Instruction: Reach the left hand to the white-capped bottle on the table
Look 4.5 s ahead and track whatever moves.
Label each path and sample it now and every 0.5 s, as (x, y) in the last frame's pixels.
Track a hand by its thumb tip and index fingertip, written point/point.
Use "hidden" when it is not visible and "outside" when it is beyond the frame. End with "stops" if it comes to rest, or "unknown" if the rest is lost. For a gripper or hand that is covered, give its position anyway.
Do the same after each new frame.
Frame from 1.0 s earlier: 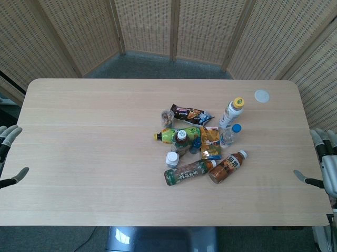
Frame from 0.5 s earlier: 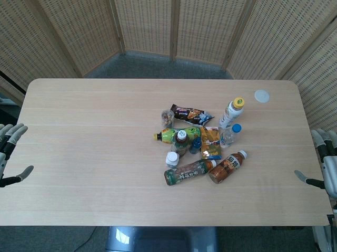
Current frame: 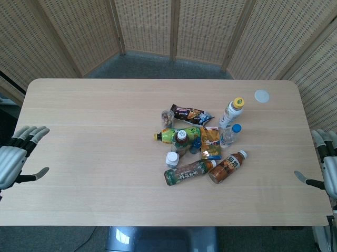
clear bottle with dark green label: (188, 172) (188, 172) (188, 172) (188, 172) (188, 172) (188, 172) (188, 173) (188, 173) (190, 176) (194, 184)
brown tea bottle: (227, 167) (227, 167) (227, 167) (227, 167) (227, 167) (227, 167) (227, 167) (227, 167) (227, 167) (232, 173)
left robot hand: (48, 168)/(49, 129) (93, 167)/(100, 133) (133, 167)/(139, 135) (154, 170)/(160, 140) (164, 174)/(169, 145) (165, 177)/(170, 150) (161, 186)/(168, 159) (162, 175)/(167, 148) (175, 174)/(179, 154) (171, 166)/(172, 150)
right robot hand: (294, 172)/(312, 131) (299, 172)/(318, 132) (305, 173)/(327, 133) (317, 177)/(336, 138) (325, 180)/(336, 141) (326, 181)/(336, 142) (324, 180)/(336, 141) (326, 182)/(336, 143) (333, 184)/(336, 145) (333, 185)/(336, 146)

